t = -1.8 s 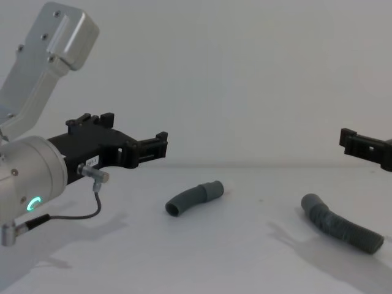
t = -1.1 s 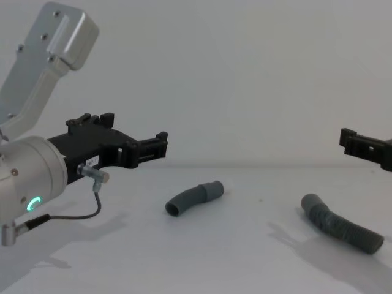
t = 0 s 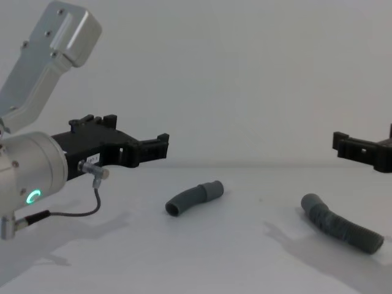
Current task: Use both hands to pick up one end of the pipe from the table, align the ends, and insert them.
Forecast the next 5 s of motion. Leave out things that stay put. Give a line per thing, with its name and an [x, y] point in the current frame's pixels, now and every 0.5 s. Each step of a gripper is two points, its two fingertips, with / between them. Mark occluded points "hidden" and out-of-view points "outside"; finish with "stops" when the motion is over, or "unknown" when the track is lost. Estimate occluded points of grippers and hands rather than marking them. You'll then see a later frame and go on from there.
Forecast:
robot's left gripper: [116, 119]/[165, 140] [119, 139]/[164, 157] [128, 161]/[168, 181] [146, 164]/[180, 184] [162, 168]/[194, 186] [183, 171]/[213, 190] [190, 176]/[219, 195] [192, 181]/[220, 200] [197, 185]/[225, 204] [196, 188]/[224, 206] [199, 192]/[219, 205]
robot's right gripper: [337, 137]/outside [312, 146]/[361, 130] [302, 164]/[348, 148] [299, 177]/[344, 164] [305, 185]/[349, 173] [310, 198]/[354, 183] [310, 208]/[353, 193] [306, 214]/[348, 199] [302, 221]/[344, 205] [300, 227]/[341, 212] [304, 227]/[334, 215]

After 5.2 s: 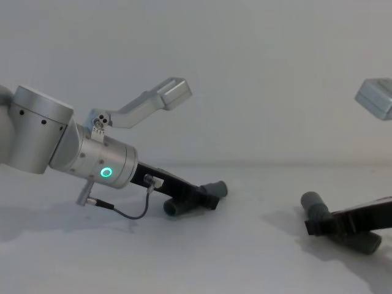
gray hose with white connector: [198, 197] [200, 197] [200, 196] [204, 176] [206, 164] [208, 155] [209, 146] [218, 148] [221, 158] [223, 161] [225, 162]
gray corrugated hose with socket: [336, 227] [330, 225] [330, 221] [331, 196] [330, 186] [329, 179] [328, 173] [332, 177] [342, 169] [351, 179] [361, 193]
robot's left gripper: [201, 194]/[216, 204] [202, 196]/[212, 202] [204, 193]/[213, 200] [209, 172]/[216, 182] [207, 154]/[210, 168] [204, 145]/[203, 161] [214, 139]/[214, 156] [227, 140]/[226, 157] [228, 154]/[225, 172] [230, 155]/[225, 174] [230, 156]/[225, 175]
robot's right gripper: [307, 225]/[331, 216] [314, 223]/[326, 219] [315, 220]/[326, 215] [319, 198]/[329, 191] [327, 176]/[337, 166] [333, 159]/[341, 146] [325, 182]/[331, 167] [331, 192]/[335, 177] [342, 176]/[344, 160] [366, 197]/[364, 179] [370, 204]/[367, 186]

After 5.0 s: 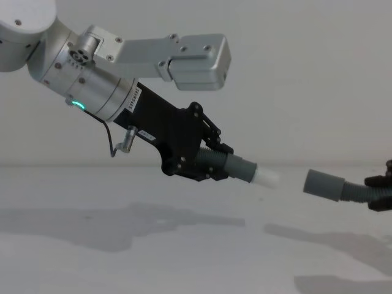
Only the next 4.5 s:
gray hose with white connector: [225, 162] [231, 163] [234, 163] [232, 162] [227, 162] [226, 160] [228, 159] stops
gray corrugated hose with socket: [361, 193] [348, 191] [341, 191] [345, 192] [347, 193] [345, 193] [339, 192] [333, 191] [328, 190] [325, 189]
robot's left gripper: [230, 156]/[225, 175] [238, 156]/[233, 175] [242, 158]/[237, 177] [240, 157]/[235, 176] [233, 157]/[228, 175] [232, 154]/[227, 172] [235, 153]/[229, 172] stops
robot's right gripper: [370, 204]/[367, 186] [348, 201]/[346, 182] [348, 202]/[346, 184] [351, 202]/[350, 185] [353, 203]/[352, 185] [352, 203]/[350, 185] [345, 203]/[343, 185] [338, 201]/[336, 184] [330, 199]/[329, 182] [328, 199]/[327, 181]

